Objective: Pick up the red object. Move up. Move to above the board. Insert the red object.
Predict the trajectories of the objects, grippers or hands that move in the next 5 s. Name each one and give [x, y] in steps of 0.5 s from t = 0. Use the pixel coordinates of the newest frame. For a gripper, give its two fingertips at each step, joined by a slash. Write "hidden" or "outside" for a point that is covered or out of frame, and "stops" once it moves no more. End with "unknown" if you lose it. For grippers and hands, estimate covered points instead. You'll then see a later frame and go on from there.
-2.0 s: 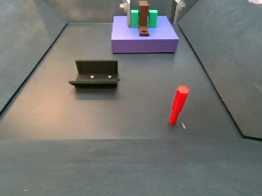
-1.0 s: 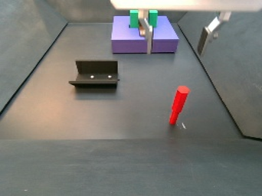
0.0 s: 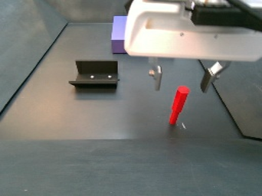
red hexagonal peg: [179, 104] [179, 104] [181, 104] [183, 104] [181, 104] [184, 98] [191, 80] [209, 26] [198, 2] hidden hidden
gripper: [157, 87]/[201, 90] [159, 98]/[201, 100] [168, 101]/[194, 102] [173, 100]/[191, 101] [172, 99]/[190, 100] [174, 94]/[193, 95] [179, 75]/[200, 76] outside outside outside outside

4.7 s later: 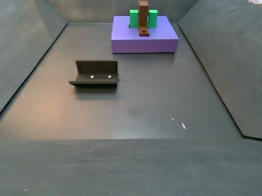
red hexagonal peg: hidden hidden hidden [140, 0] [140, 5] [142, 11] [145, 14] [146, 17] [145, 20] [144, 23] [143, 23]
gripper: outside outside outside outside outside [134, 10]/[145, 10] [137, 11]/[148, 10] [139, 10]/[150, 10] [139, 14]/[150, 14] [137, 20]/[148, 20] [138, 20]/[148, 20]

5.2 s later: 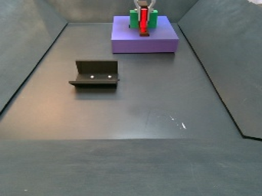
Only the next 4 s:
gripper: [137, 19]/[148, 20] [137, 19]/[148, 20] [137, 20]/[148, 21] [138, 20]/[148, 20] [137, 20]/[148, 20] [137, 20]/[148, 20] [138, 21]/[148, 21] [138, 22]/[148, 22] [138, 24]/[148, 25]

